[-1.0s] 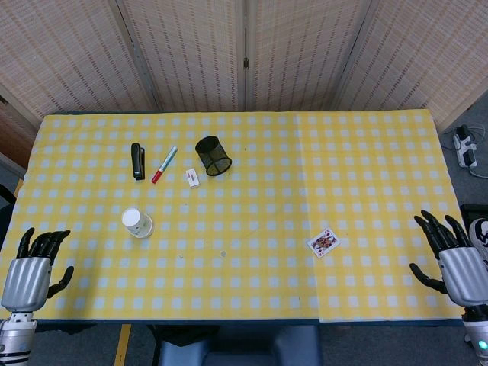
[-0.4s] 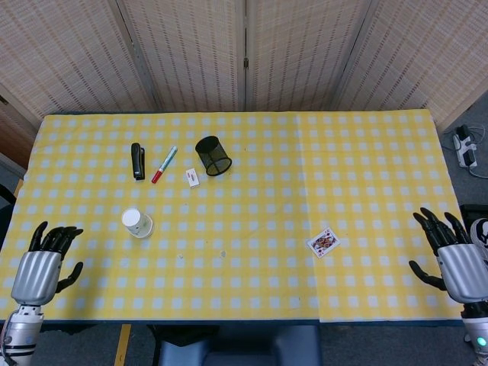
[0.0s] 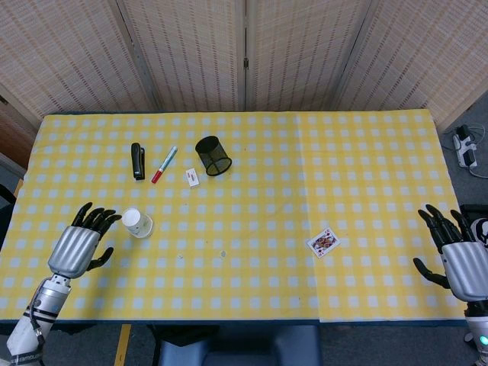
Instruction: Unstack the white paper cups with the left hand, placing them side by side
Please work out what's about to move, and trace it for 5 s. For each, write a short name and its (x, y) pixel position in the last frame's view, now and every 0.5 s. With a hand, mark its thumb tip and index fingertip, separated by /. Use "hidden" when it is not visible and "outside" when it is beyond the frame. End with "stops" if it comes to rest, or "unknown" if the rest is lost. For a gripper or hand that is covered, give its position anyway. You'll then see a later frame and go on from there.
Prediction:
white paper cup: (137, 223) (137, 223) (137, 223) (137, 223) (137, 222) (138, 219) (144, 219) (130, 214) (113, 211) (103, 214) (110, 221)
white paper cup: (139, 224) (139, 224) (139, 224) (139, 224) (139, 224) (141, 220) (150, 223) (139, 224) stops
left robot hand: (111, 249)/(120, 217) (130, 234)/(142, 202) (128, 231)/(138, 204) (128, 229)/(137, 206) (128, 227)/(136, 207) (127, 226)/(136, 204) (132, 226)/(139, 204) (120, 223)/(127, 201) (104, 220)/(109, 196) (95, 223)/(100, 200) (102, 229)/(108, 207)

